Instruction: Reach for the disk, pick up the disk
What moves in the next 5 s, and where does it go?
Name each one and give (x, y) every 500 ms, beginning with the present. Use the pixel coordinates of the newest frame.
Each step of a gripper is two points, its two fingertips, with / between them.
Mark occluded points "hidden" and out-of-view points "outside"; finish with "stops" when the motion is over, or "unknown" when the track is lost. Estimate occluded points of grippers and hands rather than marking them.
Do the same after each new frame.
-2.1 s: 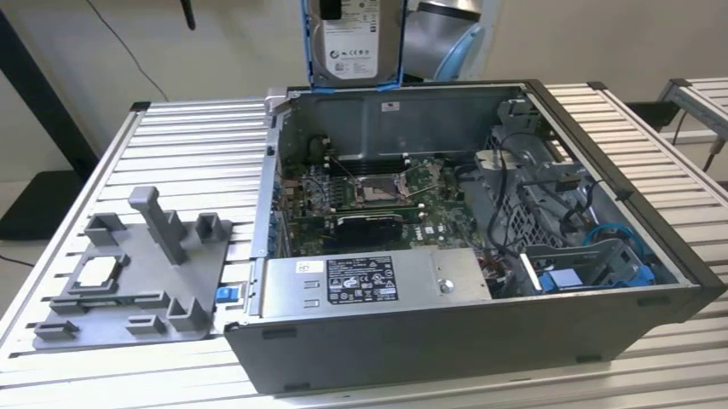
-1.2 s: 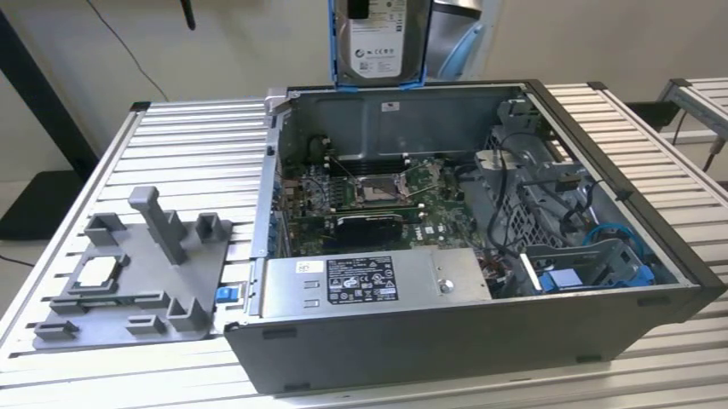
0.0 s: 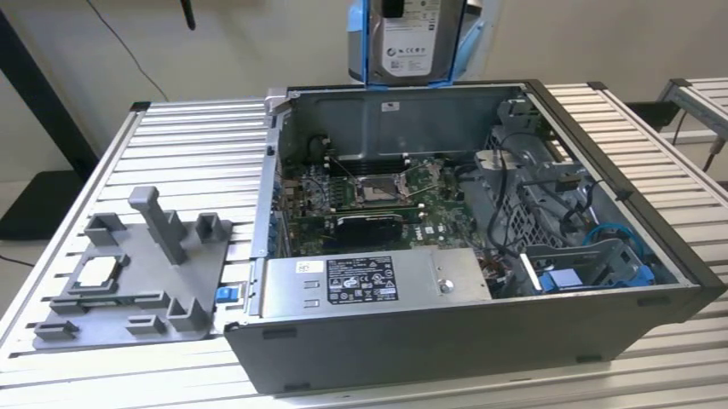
hard disk in blue caddy: (415, 24) (431, 23) (444, 23) (453, 22) (459, 22) (462, 22) (463, 22) (464, 22) (472, 21) (483, 20) (496, 20)
gripper: (391, 18)/(391, 18) (406, 17)/(406, 17) (420, 17)/(420, 17) (431, 17)/(431, 17) (436, 16)/(436, 16) (437, 16)/(437, 16) (437, 16)/(437, 16) (438, 16)/(438, 16) (445, 16)/(445, 16) (458, 16)/(458, 16) (473, 15)/(473, 15)

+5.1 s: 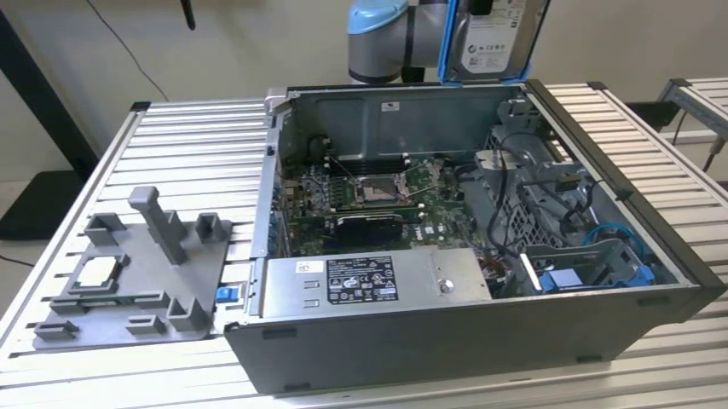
hard disk in blue caddy: (498, 20) (509, 19) (519, 19) (526, 19) (530, 19) (535, 19) (540, 18) (545, 18) stops
gripper: (475, 15)/(475, 15) (486, 15)/(486, 15) (494, 15)/(494, 15) (501, 14)/(501, 14) (506, 14)/(506, 14) (508, 14)/(508, 14) (514, 14)/(514, 14) (521, 14)/(521, 14) stops

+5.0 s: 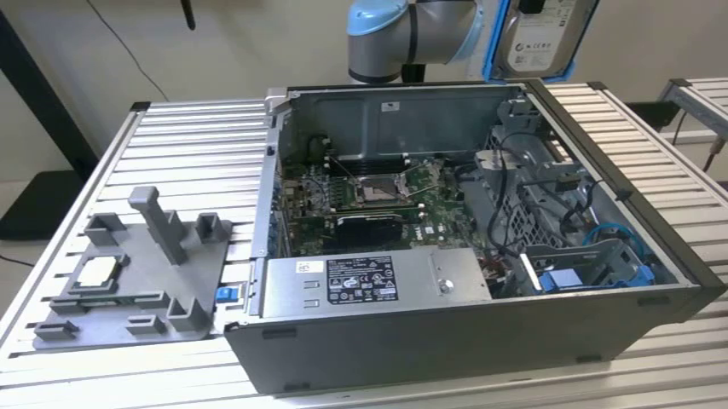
hard disk in blue caddy: (547, 18) (547, 18) (547, 18) (548, 19) (549, 20) (550, 20) (551, 21) (555, 24) (562, 32) (567, 37) (572, 43)
gripper: (523, 14)/(523, 14) (523, 14)/(523, 14) (523, 14)/(523, 14) (523, 14)/(523, 14) (524, 15)/(524, 15) (524, 15)/(524, 15) (526, 16)/(526, 16) (530, 20)/(530, 20) (536, 25)/(536, 25) (541, 31)/(541, 31) (546, 35)/(546, 35)

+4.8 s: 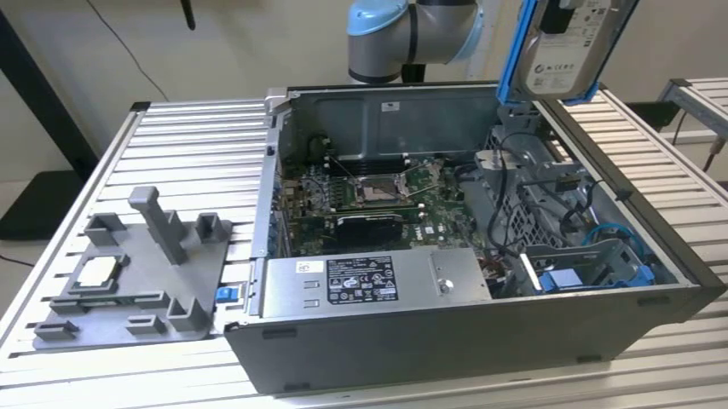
hard disk in blue caddy: (570, 41) (574, 46) (578, 51) (581, 56) (588, 60) (594, 64) (600, 69) (608, 74) (616, 80) (624, 86) (632, 93)
gripper: (544, 34)/(544, 34) (548, 38)/(548, 38) (552, 42)/(552, 42) (557, 46)/(557, 46) (562, 52)/(562, 52) (567, 57)/(567, 57) (572, 61)/(572, 61) (577, 67)/(577, 67) (584, 74)/(584, 74) (593, 84)/(593, 84) (602, 96)/(602, 96)

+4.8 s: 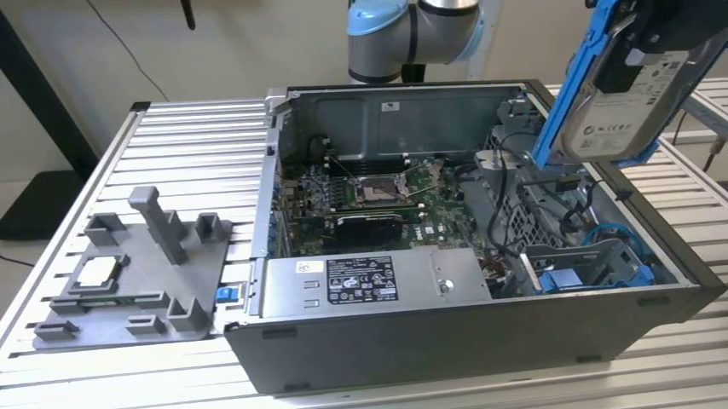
hard disk in blue caddy: (629, 90) (636, 98) (640, 105) (643, 111) (644, 125) (646, 138) (648, 151) (651, 167) (653, 183) (649, 192) (644, 198)
gripper: (599, 91)/(599, 91) (605, 102)/(605, 102) (608, 113)/(608, 113) (609, 123)/(609, 123) (611, 134)/(611, 134) (610, 146)/(610, 146) (612, 159)/(612, 159) (620, 177)/(620, 177) (620, 191)/(620, 191) (615, 200)/(615, 200) (610, 208)/(610, 208)

